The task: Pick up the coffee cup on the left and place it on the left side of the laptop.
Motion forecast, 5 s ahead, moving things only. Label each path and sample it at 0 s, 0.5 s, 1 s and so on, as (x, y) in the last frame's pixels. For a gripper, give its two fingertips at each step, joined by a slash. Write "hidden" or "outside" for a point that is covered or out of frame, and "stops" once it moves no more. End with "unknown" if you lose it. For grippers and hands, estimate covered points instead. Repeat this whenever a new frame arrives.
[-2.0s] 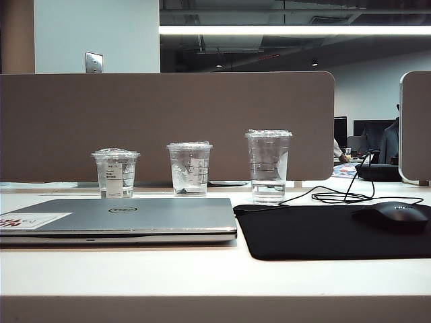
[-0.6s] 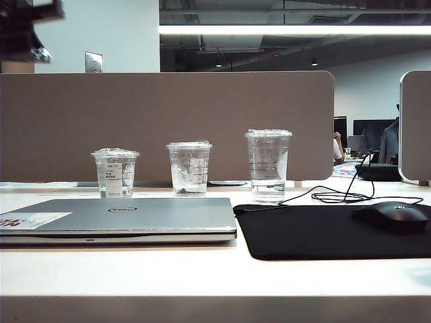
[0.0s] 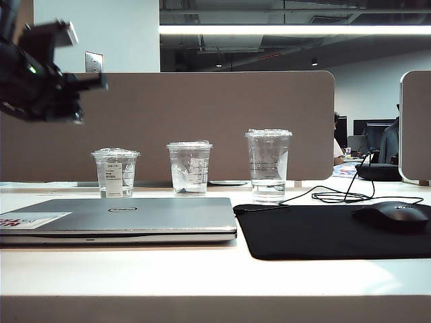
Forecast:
clear plastic cup with white label: (116, 173) (116, 173) (116, 173) (121, 172) (122, 172) (123, 172) (124, 163) (109, 133) (53, 106) (4, 132) (1, 156)
robot's left gripper: (80, 114)/(83, 114) (82, 152)/(126, 145) (95, 172)/(137, 165) (102, 176)/(142, 169) (105, 177)/(143, 172) (111, 177)/(147, 172) (121, 176)/(138, 174) (118, 129)/(136, 127) (36, 102)/(59, 99) outside/(16, 135) outside/(6, 155)

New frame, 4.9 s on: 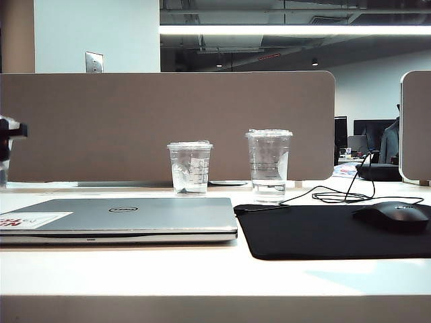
clear plastic cup with white label: (1, 151) (1, 173) (2, 179) stops
robot's left gripper: outside/(7, 152) outside/(7, 179) outside/(17, 189) outside/(1, 178) outside outside outside outside outside stops
robot's right gripper: outside outside outside (327, 2)/(327, 2) stops

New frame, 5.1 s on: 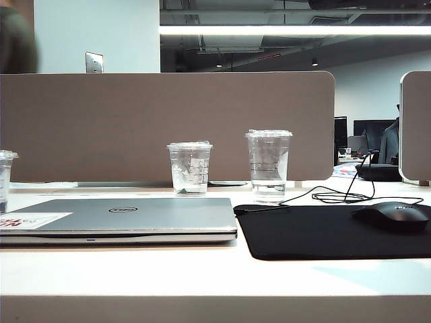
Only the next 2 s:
robot's right gripper: (327, 3)/(327, 3) outside outside outside outside

